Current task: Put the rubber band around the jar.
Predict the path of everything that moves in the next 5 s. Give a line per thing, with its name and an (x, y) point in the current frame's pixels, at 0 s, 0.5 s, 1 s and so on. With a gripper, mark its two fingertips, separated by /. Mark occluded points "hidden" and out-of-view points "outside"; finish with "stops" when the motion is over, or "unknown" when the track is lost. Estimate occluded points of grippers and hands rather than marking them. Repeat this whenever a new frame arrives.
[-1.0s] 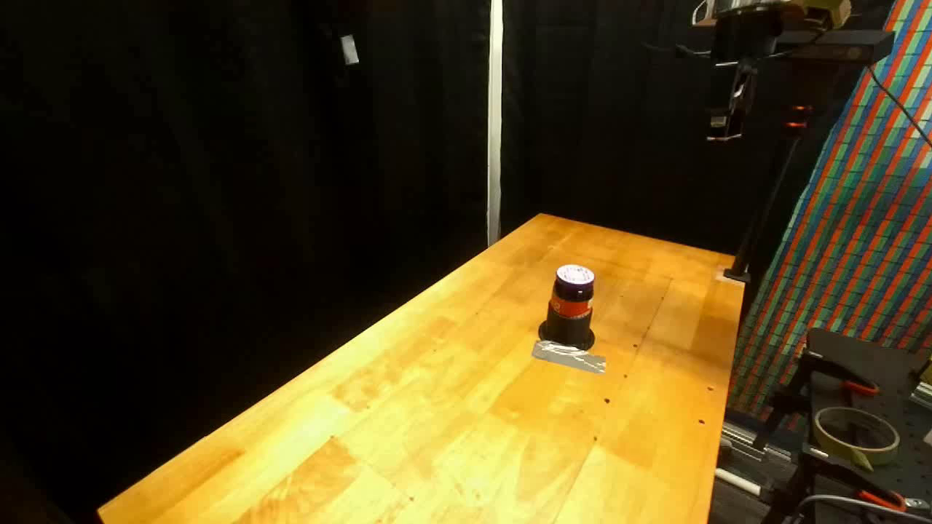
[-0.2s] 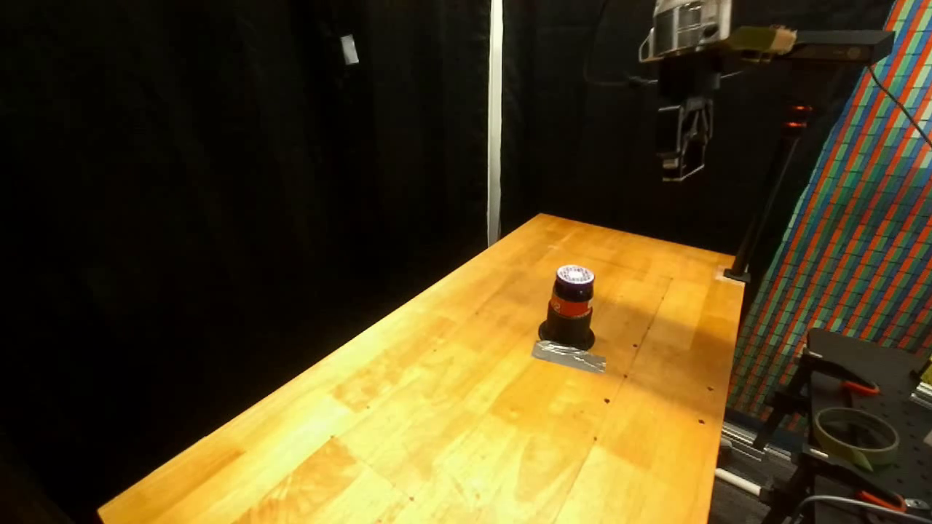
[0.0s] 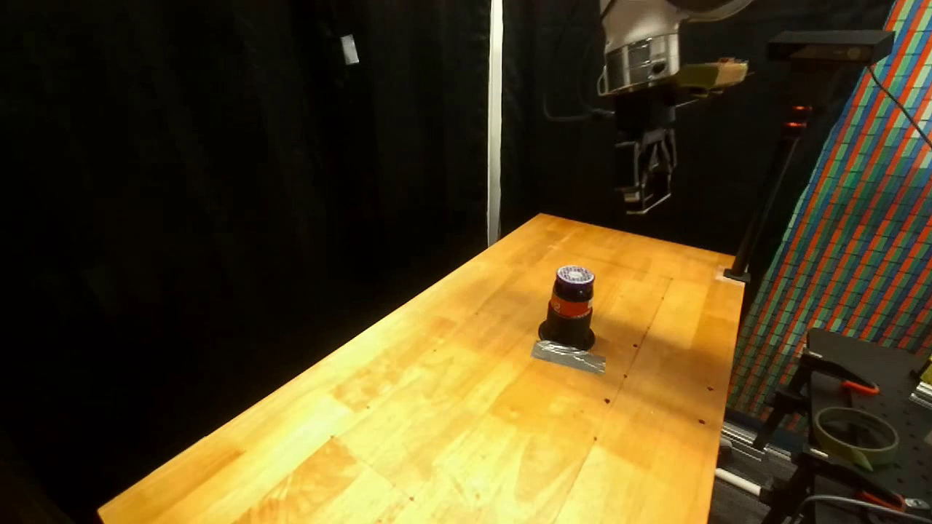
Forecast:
thin rubber band: (650, 205) (576, 244) (559, 259) (563, 275) (575, 275) (584, 278) (588, 282) (591, 284) (594, 286) (592, 288) (584, 289)
gripper: (662, 199)/(639, 215) (592, 240)/(562, 256) (576, 255)/(546, 271) (578, 270)/(548, 287) (592, 270)/(563, 289) (603, 273)/(572, 290) (610, 279)/(580, 295) (611, 281)/(581, 295) (624, 283)/(594, 295) (625, 290)/(601, 298) (613, 297)/(607, 299)

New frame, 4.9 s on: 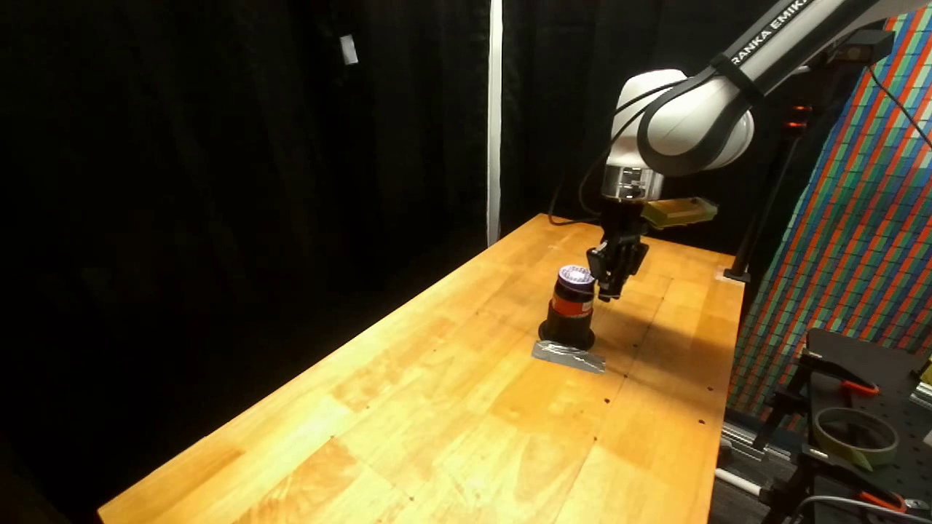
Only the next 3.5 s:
gripper: (615, 297)/(605, 300) (608, 292)/(605, 293) (599, 288)/(596, 289) (605, 276)/(602, 277) (617, 272)/(614, 273) (623, 256)/(620, 256) (654, 294)/(648, 301) (675, 300)/(672, 326)

